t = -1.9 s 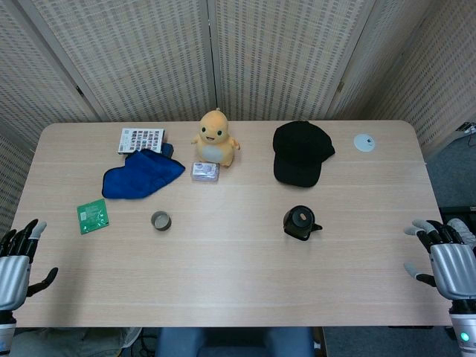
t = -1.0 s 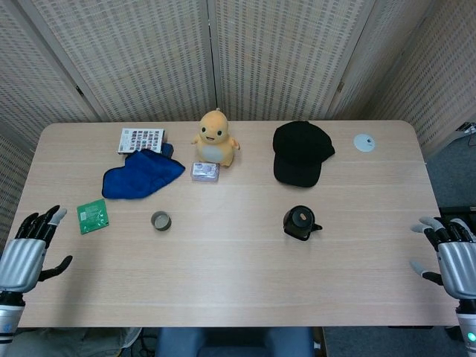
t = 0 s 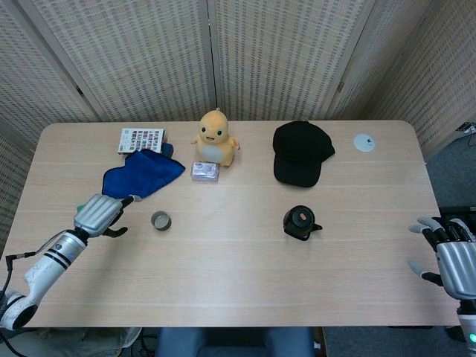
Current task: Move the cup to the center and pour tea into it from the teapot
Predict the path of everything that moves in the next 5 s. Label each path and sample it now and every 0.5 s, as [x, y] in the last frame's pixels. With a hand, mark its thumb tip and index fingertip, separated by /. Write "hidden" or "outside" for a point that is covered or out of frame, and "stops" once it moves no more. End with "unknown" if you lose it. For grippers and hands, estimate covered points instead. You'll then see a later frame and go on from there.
small dark cup: [161, 221] [161, 221] [161, 221] [161, 221] [161, 221] [161, 221] [172, 223] [193, 223] [207, 226] [218, 227] [222, 227]
left robot hand: [126, 229]/[140, 199] [147, 226]/[158, 204] [155, 228]/[164, 208] [158, 230]/[164, 210] [157, 231]/[164, 210] [157, 231]/[164, 210] [167, 232]/[176, 213] [187, 232]/[198, 213] [201, 234]/[213, 215] [212, 236]/[224, 217] [216, 236]/[228, 216]
right robot hand: [410, 262]/[410, 228] [411, 261]/[410, 228] [414, 263]/[414, 230] [416, 264]/[416, 231] [420, 265]/[420, 232] [420, 266]/[420, 232] [419, 267]/[419, 234] [425, 269]/[425, 235] [431, 271]/[431, 237] [436, 273]/[437, 238] [439, 273]/[440, 238]

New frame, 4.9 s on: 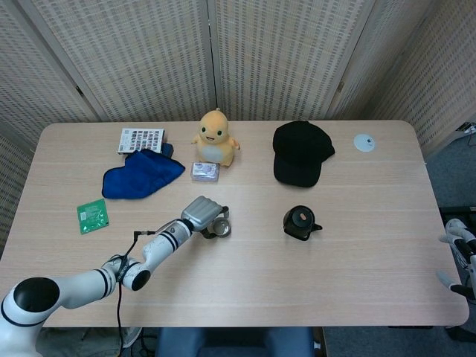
black teapot: [300, 222] [300, 222] [300, 222] [300, 222] [300, 222] [300, 222] [300, 222] [300, 222] [300, 222] [296, 220] [287, 213]
left robot hand: [216, 236]/[227, 217] [218, 236]/[233, 212] [218, 234]/[236, 201] [184, 218]/[195, 179] [128, 231]/[129, 188] [75, 246]/[66, 200] [64, 252]/[50, 205] [54, 255]/[36, 208] [48, 257]/[27, 210] [43, 259]/[20, 213] [36, 262]/[12, 217]
right robot hand: [438, 273]/[440, 238] [440, 273]/[442, 238] [441, 273]/[444, 239] [427, 267]/[427, 234] [400, 262]/[393, 229] [370, 258]/[356, 226] [345, 253]/[323, 216] [326, 246]/[300, 206] [316, 240]/[291, 204] [301, 236]/[274, 201] [285, 229]/[258, 193]

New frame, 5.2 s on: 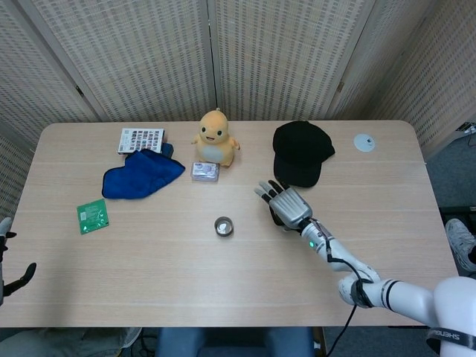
black teapot: [285, 211] [284, 211] [284, 211] [285, 212] [285, 211] [287, 210] [289, 210] [289, 210] [289, 210] [289, 210] [294, 210]
left robot hand: [34, 264]/[10, 219] [31, 264]/[6, 219] [32, 264]/[6, 219] [34, 264]/[9, 219] [30, 267]/[3, 222] [25, 269]/[1, 225] [22, 271]/[0, 226] [21, 272]/[0, 227] [19, 274]/[0, 229] stops
right robot hand: [281, 227]/[255, 190] [280, 223]/[255, 192] [285, 228]/[261, 203] [295, 236]/[269, 212] [281, 228]/[255, 196] [271, 219]/[248, 184] [267, 211]/[248, 179] [267, 212]/[255, 194] [273, 217]/[261, 200] [277, 219]/[267, 202] [283, 218]/[275, 202]

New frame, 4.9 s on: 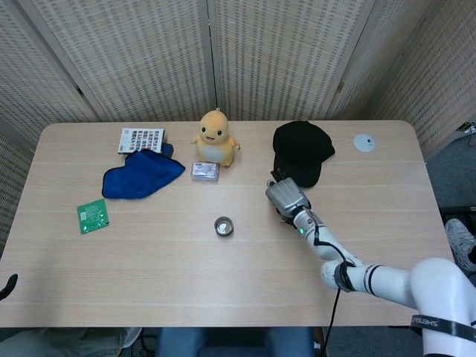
black teapot: [294, 210] [296, 210] [298, 210] [298, 210] [298, 210] [298, 211] [297, 214] [294, 220] [292, 222] [292, 222] [287, 217]
right robot hand: [281, 219]/[272, 202] [289, 216]/[283, 201] [324, 222]/[312, 203] [327, 219]/[314, 198] [329, 217]/[316, 195] [332, 217]/[318, 195] [333, 225]/[317, 202] [331, 237]/[313, 212] [324, 240]/[305, 212] [313, 239]/[291, 208] [306, 234]/[283, 201]

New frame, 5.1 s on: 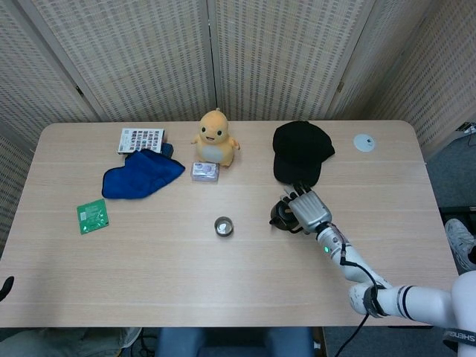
left robot hand: [12, 277]/[0, 233] [13, 278]/[0, 233] [12, 279]/[0, 235] [9, 280]/[0, 236] [12, 284]/[0, 238] [25, 280]/[0, 234] stops
right robot hand: [305, 233]/[282, 199] [308, 234]/[286, 202] [307, 237]/[288, 207] [302, 240]/[286, 213] [293, 244]/[285, 215] [288, 243]/[286, 215] [290, 243]/[287, 215] [294, 242]/[287, 217] [299, 244]/[288, 218] [303, 247]/[292, 220] [306, 247]/[294, 221]

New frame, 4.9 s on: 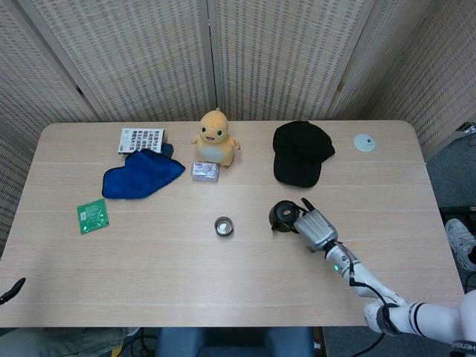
black teapot: [285, 216] [287, 219] [291, 224] [293, 226] [291, 228] [284, 225] [275, 221] [264, 216] [254, 212] [248, 208] [247, 202]
left robot hand: [25, 279]/[0, 234] [23, 280]/[0, 234] [23, 278]/[0, 234] [21, 279]/[0, 234] [18, 279]/[0, 235] [18, 280]/[0, 235] [17, 281]/[0, 236] [20, 284]/[0, 237] [31, 286]/[4, 238] [56, 289]/[26, 239] [75, 295]/[54, 242]
right robot hand: [307, 248]/[295, 221] [301, 243]/[290, 221] [290, 242]/[290, 222] [285, 239]/[291, 222] [279, 233]/[287, 220] [272, 227]/[280, 217] [262, 222]/[269, 213] [249, 220]/[253, 210] [238, 218]/[239, 208] [231, 216]/[229, 206] [228, 216]/[222, 208]

